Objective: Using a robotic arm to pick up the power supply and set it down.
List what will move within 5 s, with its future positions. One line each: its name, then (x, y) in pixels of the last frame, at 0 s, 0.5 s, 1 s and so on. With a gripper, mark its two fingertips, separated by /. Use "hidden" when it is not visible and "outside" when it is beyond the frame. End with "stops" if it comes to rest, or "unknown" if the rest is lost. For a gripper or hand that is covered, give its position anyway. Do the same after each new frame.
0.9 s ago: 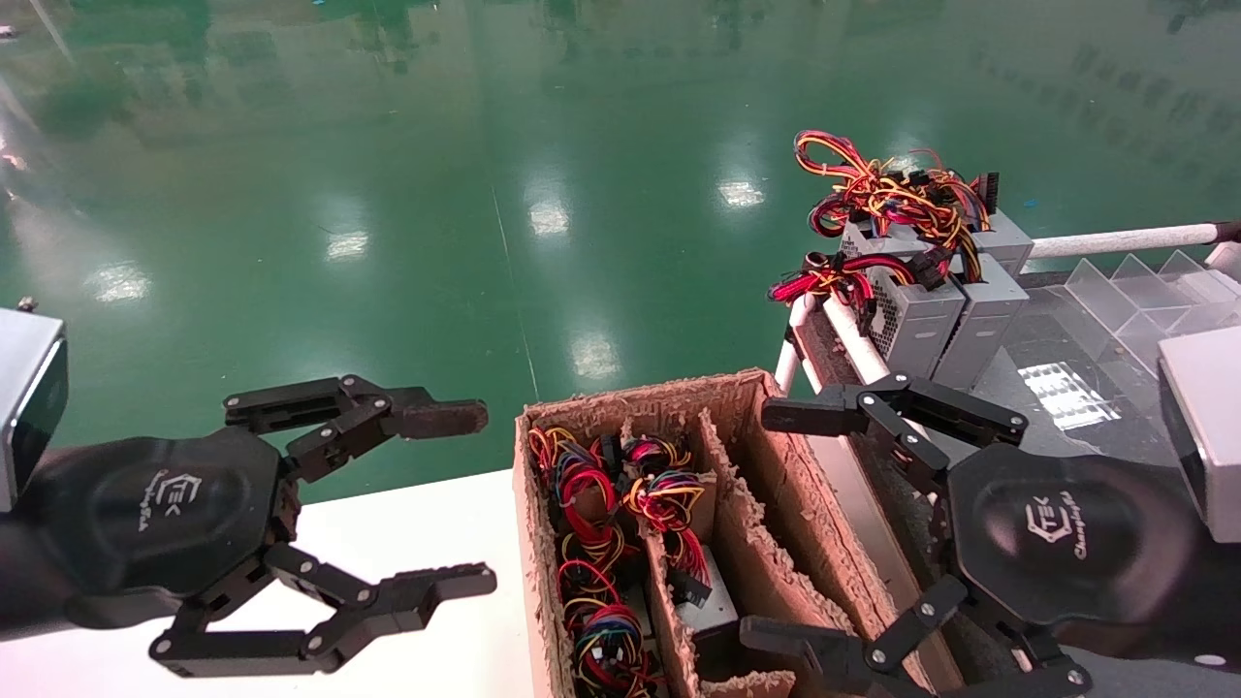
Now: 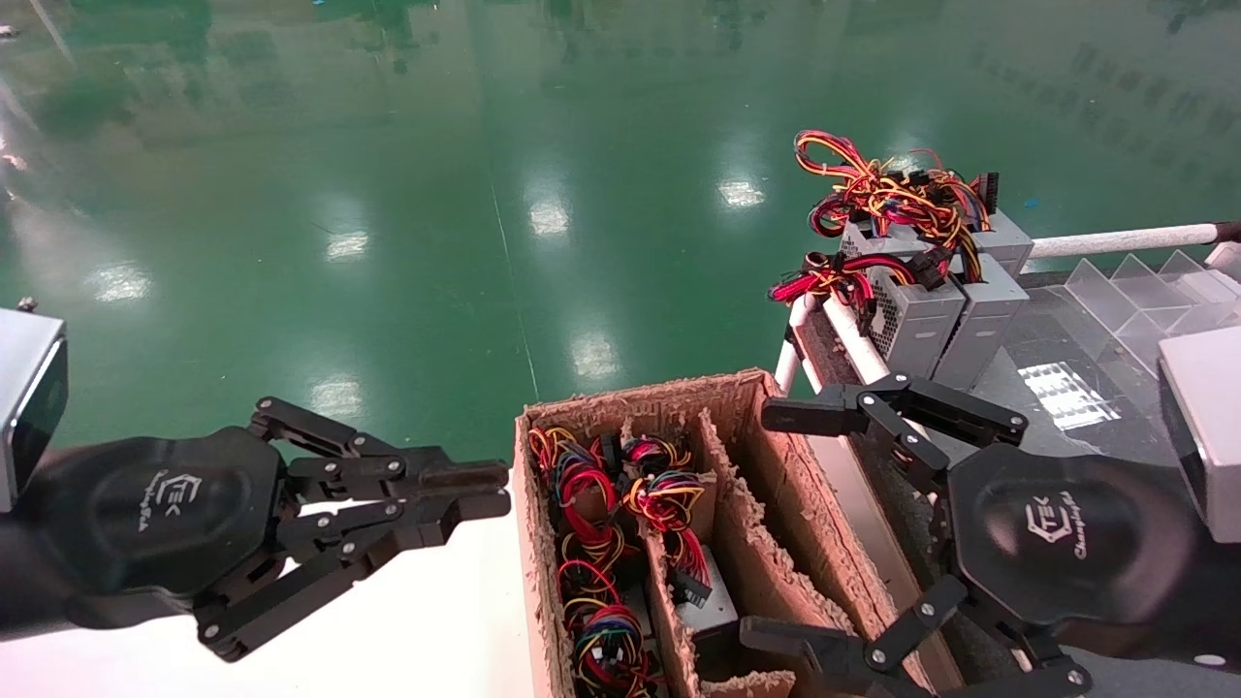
grey power supply with coloured cables: (694, 588) (694, 588) (694, 588) (694, 588) (694, 588) (694, 588) (694, 582) (719, 494) (831, 433) (942, 373) (1036, 322)
robot's left gripper: (509, 508)/(509, 471) (510, 495)/(510, 483) (509, 513)/(508, 466) (496, 558)/(495, 431) (473, 599)/(477, 405) (467, 608)/(471, 400) stops
robot's right gripper: (749, 628)/(760, 455) (749, 628)/(760, 455) (747, 566)/(769, 431) (691, 548)/(725, 463) (666, 546)/(697, 474) (663, 527)/(684, 482) (670, 499)/(677, 484) (733, 363)/(736, 356) (903, 141)/(909, 133) (1041, 136)/(1048, 130) (1142, 169)/(1150, 163)

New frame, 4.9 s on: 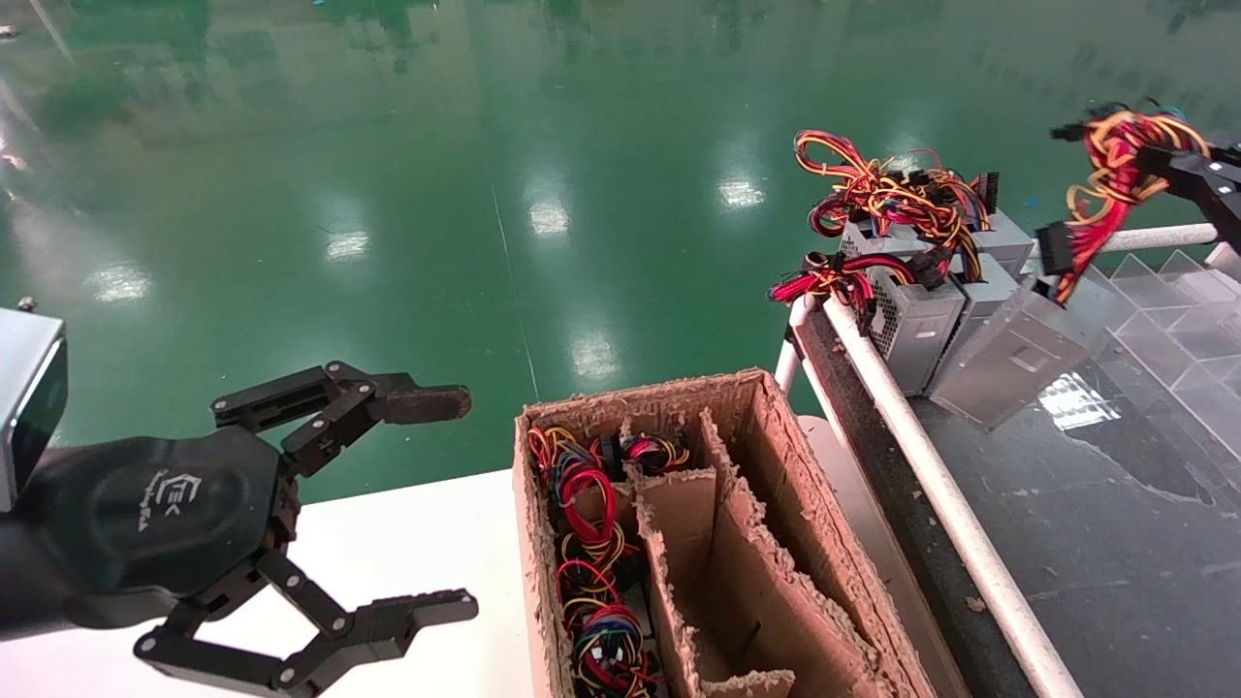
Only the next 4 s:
grey power supply with coloured cables: (1032, 324) (1053, 315) (1057, 307) (1035, 300) (1027, 299) stops
robot's right gripper: (1127, 162)/(1135, 156) (1154, 183)/(1162, 178) (1087, 173)/(1093, 169) (1038, 164)/(1045, 160) (1022, 181)/(1029, 175) (1004, 203)/(1027, 187) (993, 188)/(1044, 152) (953, 189)/(1020, 135) (889, 235)/(947, 167)

